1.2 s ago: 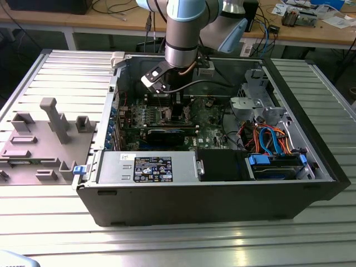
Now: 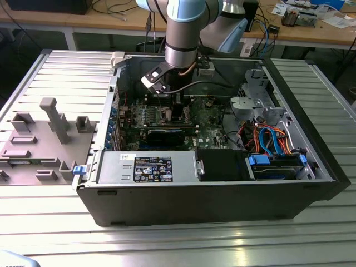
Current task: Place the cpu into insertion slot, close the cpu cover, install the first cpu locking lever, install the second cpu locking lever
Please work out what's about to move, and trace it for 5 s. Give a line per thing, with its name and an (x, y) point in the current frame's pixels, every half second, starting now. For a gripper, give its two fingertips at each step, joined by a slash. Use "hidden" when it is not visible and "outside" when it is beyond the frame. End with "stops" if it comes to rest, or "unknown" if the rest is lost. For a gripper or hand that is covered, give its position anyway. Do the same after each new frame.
gripper: (174, 121)/(173, 110) (174, 118)/(173, 107) (174, 116)/(174, 108) (174, 113)/(174, 110) (174, 111)/(174, 111) (174, 110)/(174, 110) (174, 110)/(174, 110) (174, 110)/(174, 110) (174, 109)/(174, 108) (174, 106)/(174, 106) (175, 105)/(175, 105)

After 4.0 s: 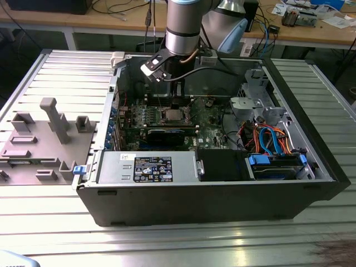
gripper: (174, 109)/(174, 108) (174, 106)/(174, 106) (175, 105)/(175, 105) (175, 104)/(175, 104) (175, 102)/(175, 102) (175, 100)/(175, 100) (175, 97)/(175, 97) stops

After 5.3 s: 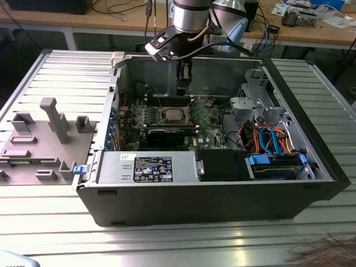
gripper: (180, 95)/(179, 95) (181, 95)/(181, 95) (181, 95)/(181, 95) (183, 95)/(183, 95) (184, 95)/(184, 95) (185, 95)/(185, 95) (186, 95)/(186, 95) (187, 95)/(187, 95) stops

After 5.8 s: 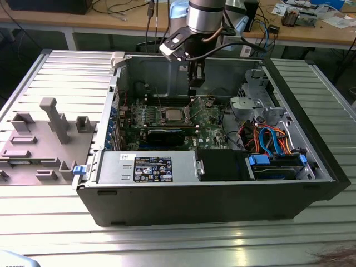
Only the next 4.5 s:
gripper: (191, 95)/(191, 95) (191, 95)/(191, 95) (192, 95)/(192, 95) (193, 95)/(193, 95) (194, 95)/(194, 95) (195, 95)/(195, 95) (196, 95)/(196, 95) stops

